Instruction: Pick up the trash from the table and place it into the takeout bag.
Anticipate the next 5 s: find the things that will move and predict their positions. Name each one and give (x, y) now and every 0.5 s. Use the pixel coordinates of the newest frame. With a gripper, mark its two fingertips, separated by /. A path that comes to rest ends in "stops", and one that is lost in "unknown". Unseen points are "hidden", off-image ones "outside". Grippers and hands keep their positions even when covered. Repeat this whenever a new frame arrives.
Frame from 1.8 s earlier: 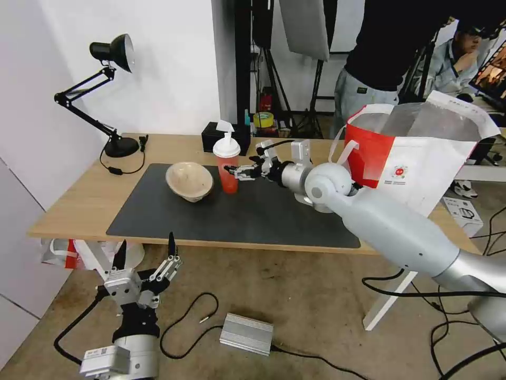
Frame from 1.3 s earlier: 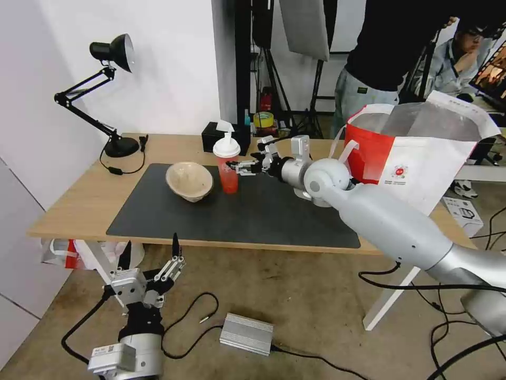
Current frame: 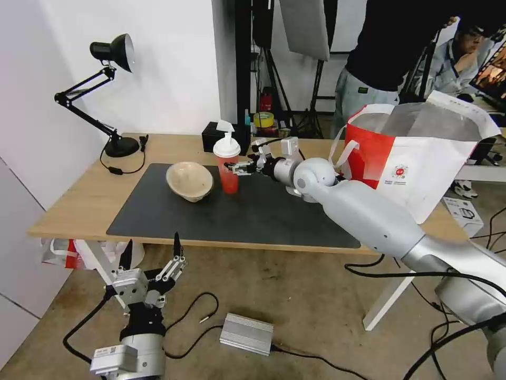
red drink cup with white lid: (228, 165) (228, 165) (228, 165) (228, 165) (228, 165) (228, 165) (229, 162) (232, 161) (233, 158) (236, 147) (257, 119)
robot's right gripper: (249, 157)/(225, 164) (243, 156)/(221, 165) (245, 157)/(222, 165) (244, 156)/(222, 165) (244, 156)/(222, 165) (241, 158)/(219, 167) (242, 158)/(222, 166) (236, 159)/(227, 163) (232, 159)/(232, 159) (236, 147)/(235, 147) (255, 115)/(255, 115)

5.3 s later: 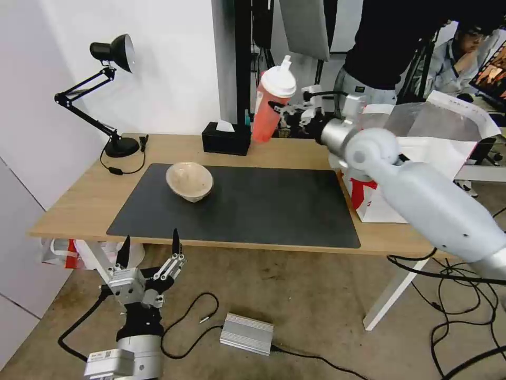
red drink cup with white lid: (272, 101) (302, 86) (332, 70) (368, 69) (390, 72) (403, 79) (404, 90) (399, 104) (393, 116) (384, 125) (373, 129)
red and white takeout bag: (408, 155) (408, 155) (408, 155) (408, 155) (408, 155) (408, 155) (408, 155) (408, 155) (407, 157) (403, 158) (398, 158)
robot's left gripper: (127, 241)/(176, 232) (127, 241)/(176, 232) (128, 241)/(177, 232) (130, 239)/(179, 231) (132, 239)/(181, 231) (133, 240)/(181, 232) (133, 241)/(181, 233) (134, 241)/(183, 234) stops
robot's right gripper: (271, 103)/(270, 103) (293, 88)/(292, 88) (325, 73)/(324, 73) (366, 74)/(366, 74) (391, 74)/(391, 74) (402, 80)/(401, 80) (402, 91)/(402, 91) (399, 104)/(398, 104) (391, 113)/(391, 113) (383, 122)/(383, 122) (373, 127)/(372, 127)

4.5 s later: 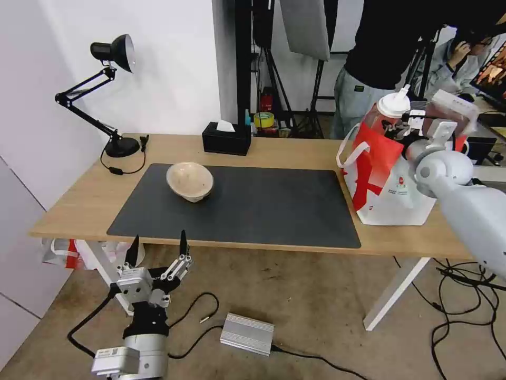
red drink cup with white lid: (384, 125) (373, 129) (361, 132) (356, 131) (356, 127) (354, 127) (352, 131) (349, 139) (347, 138) (345, 137) (343, 133)
red and white takeout bag: (403, 158) (398, 158) (392, 157) (390, 156) (389, 154) (387, 154) (385, 154) (382, 154) (380, 153) stops
robot's left gripper: (136, 240)/(184, 233) (138, 240)/(185, 233) (141, 240)/(188, 233) (146, 240)/(191, 233) stops
robot's right gripper: (383, 122)/(383, 122) (373, 127)/(372, 127) (360, 131)/(359, 131) (356, 130)/(356, 130) (356, 125)/(355, 125) (354, 124)/(354, 124) (351, 131)/(351, 131) (349, 140)/(349, 139) (346, 140)/(346, 140) stops

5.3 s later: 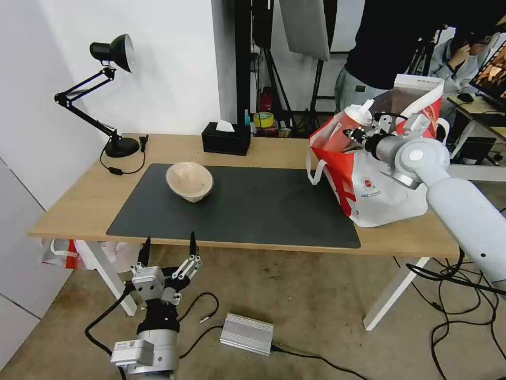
red drink cup with white lid: (343, 131) (338, 129) (339, 129) (341, 137) (340, 145) (336, 146) (335, 142) (337, 141) (340, 141) (343, 143) (346, 143)
red and white takeout bag: (379, 153) (378, 152) (381, 153) (382, 154) (375, 154) (366, 155) (359, 157) (357, 158) (358, 158) stops
robot's right gripper: (345, 131)/(344, 131) (340, 128)/(340, 128) (340, 127)/(339, 127) (342, 132)/(342, 132) (343, 145)/(342, 145) (332, 147)/(332, 147) (326, 141)/(326, 141) (334, 139)/(333, 139) (348, 134)/(337, 135) (362, 126)/(334, 128) (371, 119)/(341, 122)

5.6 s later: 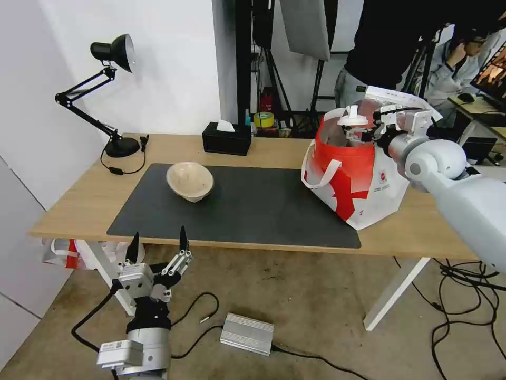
robot's left gripper: (136, 237)/(183, 229) (136, 236)/(183, 228) (136, 236)/(183, 227) (135, 236)/(182, 227) (134, 236)/(181, 228) (132, 236)/(179, 227) (117, 236)/(167, 225) (114, 236)/(164, 224) (114, 234)/(164, 223) stops
robot's right gripper: (374, 121)/(343, 127) (375, 119)/(344, 132) (373, 105)/(343, 125) (372, 104)/(342, 124) (377, 87)/(342, 101) (384, 79)/(344, 89) (372, 80)/(330, 86) (387, 109)/(340, 116) (403, 157)/(351, 161) (416, 208)/(364, 204) (393, 231)/(343, 227)

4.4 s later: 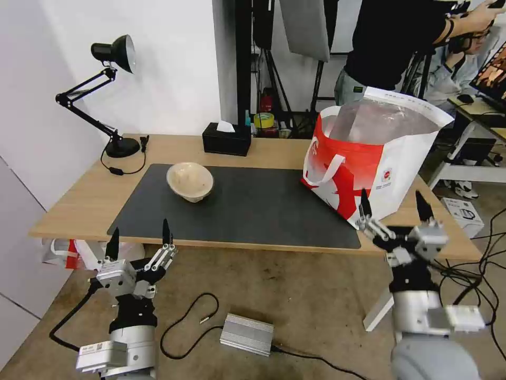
robot's left gripper: (116, 233)/(166, 222) (116, 232)/(166, 221) (114, 232)/(164, 221) (117, 243)/(167, 232) (122, 249)/(171, 238) (118, 245)/(168, 234) (120, 247)/(160, 228) (137, 218)/(161, 191) (152, 192)/(172, 164) (160, 190)/(179, 162) (161, 194)/(179, 166)
robot's right gripper: (418, 198)/(365, 195) (398, 226)/(348, 222) (371, 249)/(324, 247) (365, 256)/(318, 255) stops

